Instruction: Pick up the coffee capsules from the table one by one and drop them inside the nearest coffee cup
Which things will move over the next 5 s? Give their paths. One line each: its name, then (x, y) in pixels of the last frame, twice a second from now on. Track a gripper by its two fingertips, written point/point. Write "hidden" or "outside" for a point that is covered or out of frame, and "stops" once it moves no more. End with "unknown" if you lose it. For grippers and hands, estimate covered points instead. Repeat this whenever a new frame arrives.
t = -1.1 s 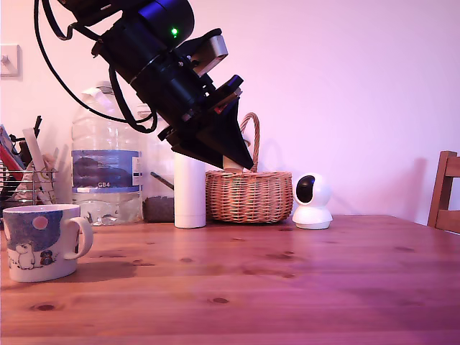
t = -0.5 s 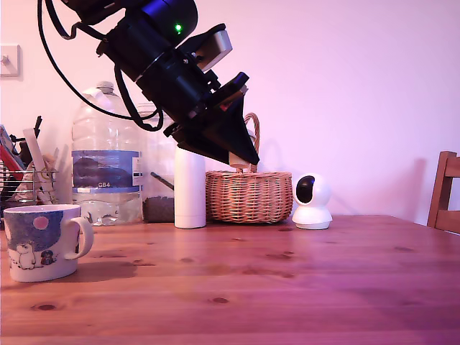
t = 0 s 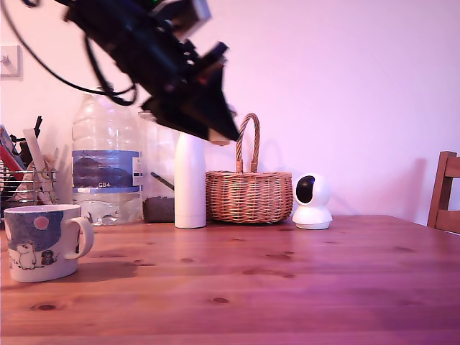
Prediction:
beige coffee capsule: (220, 127) (177, 126) (119, 130) (38, 139) hidden hidden hidden (32, 173) (36, 188) (35, 190) hidden
black robot gripper: (236, 140)/(213, 141) (195, 140)/(169, 142) (141, 146)/(113, 147) (62, 156)/(29, 157) outside outside (27, 190)/(8, 192) (51, 187)/(21, 188) (54, 203)/(24, 203) (55, 205)/(25, 205) (63, 201)/(27, 203)

